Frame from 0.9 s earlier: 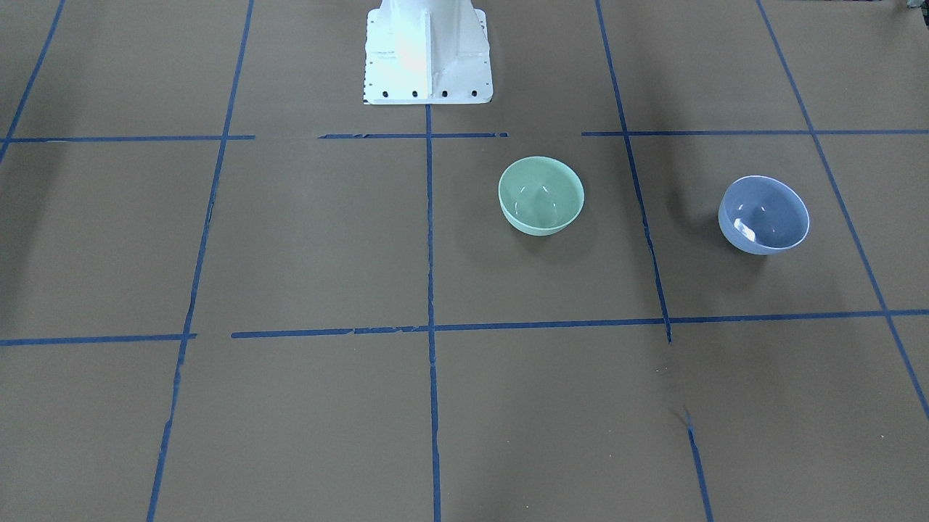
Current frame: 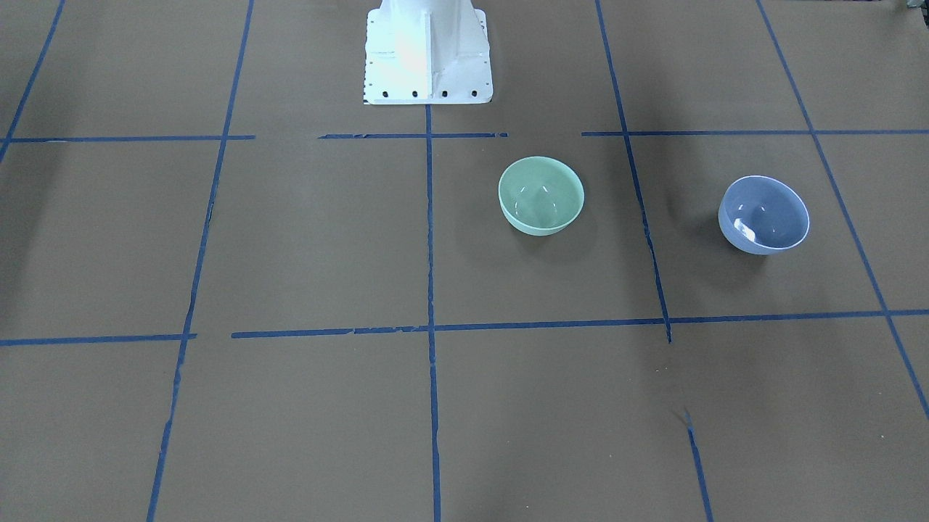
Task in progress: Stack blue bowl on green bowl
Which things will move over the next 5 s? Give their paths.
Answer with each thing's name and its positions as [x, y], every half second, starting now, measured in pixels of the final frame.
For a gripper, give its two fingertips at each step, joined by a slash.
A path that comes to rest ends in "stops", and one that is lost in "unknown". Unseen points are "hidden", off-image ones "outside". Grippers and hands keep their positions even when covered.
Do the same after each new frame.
blue bowl: [764, 215] [764, 215] [764, 215] [764, 215] [764, 215] [765, 218] [736, 202] [656, 191] [576, 180] [558, 182] [548, 187]
robot's left gripper: outside outside/[903, 164] [882, 201]/[831, 196] [844, 217]/[797, 214] [816, 220]/[802, 219] [808, 218]/[806, 218] [786, 196]/[784, 196] [692, 176]/[690, 176] [612, 171]/[610, 171] [589, 171]/[587, 171] [582, 181]/[580, 182]

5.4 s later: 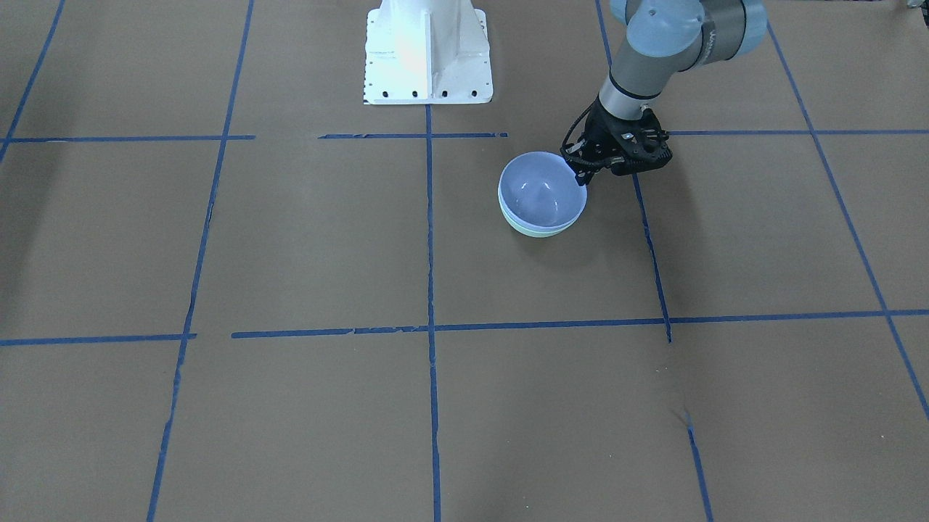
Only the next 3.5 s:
robot's left gripper: [584, 184]/[578, 185] [608, 173]/[570, 176] [739, 188]/[685, 180] [920, 184]/[857, 172] outside outside stops

